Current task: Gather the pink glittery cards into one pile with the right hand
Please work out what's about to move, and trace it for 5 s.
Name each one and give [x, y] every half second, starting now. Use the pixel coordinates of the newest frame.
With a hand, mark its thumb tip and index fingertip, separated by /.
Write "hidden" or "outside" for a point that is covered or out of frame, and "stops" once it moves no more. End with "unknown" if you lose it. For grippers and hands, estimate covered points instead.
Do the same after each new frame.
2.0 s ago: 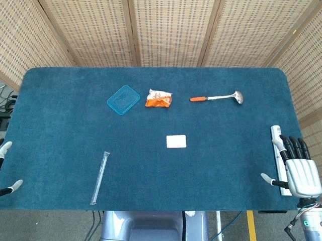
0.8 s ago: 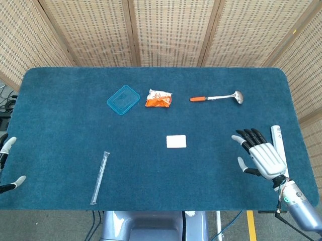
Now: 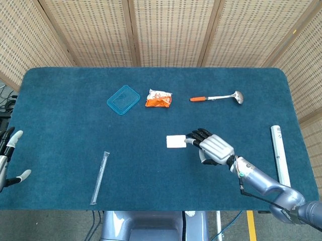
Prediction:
pink glittery card: [176, 142] [176, 142] [176, 142] [176, 142] [176, 146] [177, 155] [176, 160] stops
pink glittery card: [176, 142] [176, 142] [176, 142] [176, 142] [176, 142] [177, 144] [177, 144] [177, 144] [177, 144] [176, 144] [187, 141]
left robot hand: [30, 171]/[22, 132] [27, 171]/[18, 132] [25, 173]/[16, 134] [21, 174]/[11, 135] [21, 174]/[10, 136] [22, 175]/[12, 136] [23, 175]/[12, 136] [22, 175]/[11, 137] stops
right robot hand: [200, 151]/[186, 141] [191, 150]/[178, 142] [191, 149]/[179, 141] [190, 149]/[179, 143] [191, 153]/[180, 148] [192, 162]/[180, 156] [192, 167]/[178, 161] [195, 153]/[183, 146] [192, 152]/[181, 145] [192, 152]/[180, 144] [203, 150]/[192, 142]

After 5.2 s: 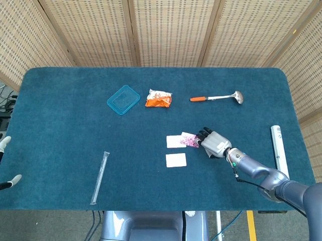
pink glittery card: [190, 140] [192, 139] [192, 139] [194, 139] [200, 140] [203, 141] stops
left robot hand: [21, 176]/[10, 137] [21, 175]/[11, 137] [19, 177]/[8, 138] [18, 177]/[7, 139] [19, 177]/[9, 139] [21, 177]/[10, 139] [19, 178]/[7, 139] [15, 179]/[3, 141] [11, 180]/[0, 142] stops
right robot hand: [206, 150]/[196, 141] [213, 148]/[202, 139] [205, 147]/[194, 138] [205, 149]/[194, 139] [212, 150]/[201, 141] [206, 149]/[199, 137] [194, 153]/[189, 136] [187, 151]/[184, 133] [182, 147]/[180, 130] stops

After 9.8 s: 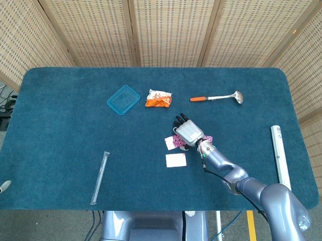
pink glittery card: [176, 142] [176, 142] [175, 141] [183, 136] [194, 137] [202, 139] [205, 140] stops
right robot hand: [181, 148]/[176, 133] [181, 148]/[176, 133] [180, 146]/[176, 133] [188, 141]/[186, 129] [199, 143]/[197, 130] [208, 145]/[206, 132] [210, 146]/[209, 132] [210, 147]/[207, 131] [202, 152]/[198, 134] [192, 163]/[187, 144] [184, 169]/[178, 150]

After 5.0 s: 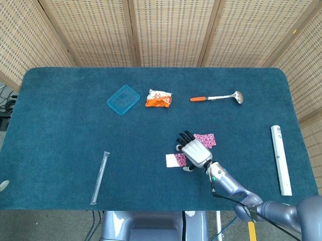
left robot hand: [9, 181]/[0, 144] [4, 183]/[0, 146] stops
right robot hand: [184, 169]/[178, 150] [180, 169]/[174, 151] [180, 168]/[175, 151] [180, 167]/[173, 148] [179, 164]/[173, 147] stops

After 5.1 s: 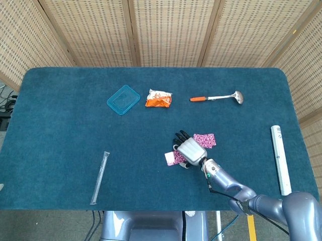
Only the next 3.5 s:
pink glittery card: [176, 157] [177, 154] [190, 143] [203, 139] [205, 140] stops
left robot hand: [3, 185]/[0, 147] [4, 184]/[0, 146] [6, 184]/[0, 146] [8, 184]/[0, 146] [7, 184]/[0, 146] [8, 182]/[0, 144] [15, 180]/[4, 143] [25, 180]/[15, 143]
right robot hand: [180, 164]/[176, 150] [182, 160]/[177, 146] [194, 150]/[192, 135] [207, 146]/[205, 131] [210, 146]/[208, 131] [213, 143]/[213, 128] [230, 143]/[234, 128] [264, 154]/[272, 140]

